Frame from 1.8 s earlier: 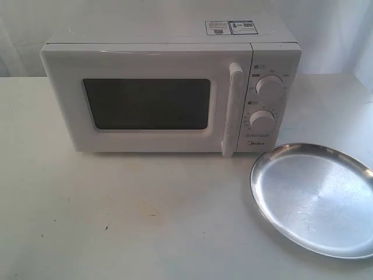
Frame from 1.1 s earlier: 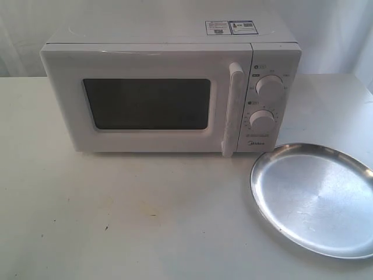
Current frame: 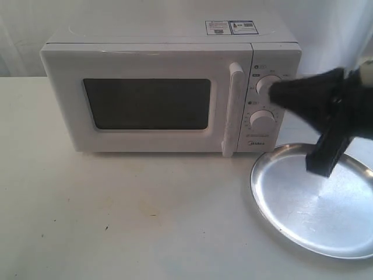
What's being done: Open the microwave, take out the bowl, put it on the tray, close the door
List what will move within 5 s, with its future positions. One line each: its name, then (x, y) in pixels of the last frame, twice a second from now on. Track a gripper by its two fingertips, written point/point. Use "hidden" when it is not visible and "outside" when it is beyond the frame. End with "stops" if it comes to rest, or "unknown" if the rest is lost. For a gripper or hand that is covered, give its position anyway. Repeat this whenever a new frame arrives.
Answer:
white microwave door: (149, 99) (149, 99) (149, 99) (149, 99) (148, 99) (148, 106) (148, 110) (148, 111) (143, 117) (136, 127) (128, 136)
robot's right gripper: (263, 99)/(263, 99) (245, 109)/(245, 109) (254, 101)/(261, 93) (219, 128)/(237, 106) (203, 136)/(216, 114) (200, 143)/(202, 135) (204, 157)/(207, 143) (235, 179)/(240, 168) (261, 130)/(261, 130) (245, 85)/(245, 85) (221, 138)/(221, 138)

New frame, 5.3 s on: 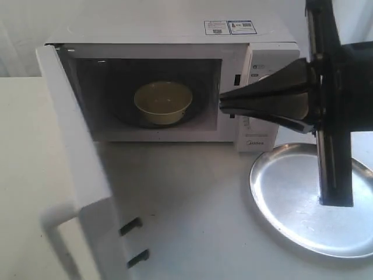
white microwave door: (83, 163) (35, 166) (35, 166) (35, 166) (35, 166) (35, 166) (35, 166) (35, 166) (35, 166) (35, 166) (41, 166)
cream bowl: (163, 103) (163, 103) (163, 103) (155, 101) (161, 143) (281, 164) (328, 153) (311, 155) (302, 164) stops
robot's right gripper: (222, 103)/(222, 103) (174, 77)/(180, 63) (148, 123)/(160, 99) (122, 119)/(124, 115) (146, 163)/(148, 158) (261, 187)/(266, 183) (285, 174)/(290, 170) (266, 174)/(275, 166) (239, 162)/(260, 143) (35, 58)/(35, 58) outside

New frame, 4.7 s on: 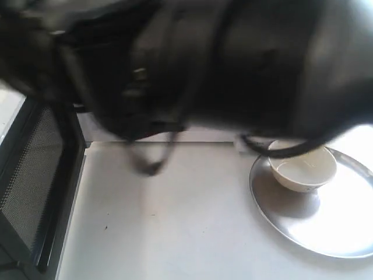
white microwave door: (35, 166) (44, 166) (79, 145) (113, 123) (148, 102) stops
robot's right gripper: outside outside (143, 12)/(143, 11) (183, 20)/(183, 20) (242, 23)/(242, 23) (252, 13)/(252, 13) outside (287, 20)/(287, 20) (364, 16)/(364, 16) outside outside

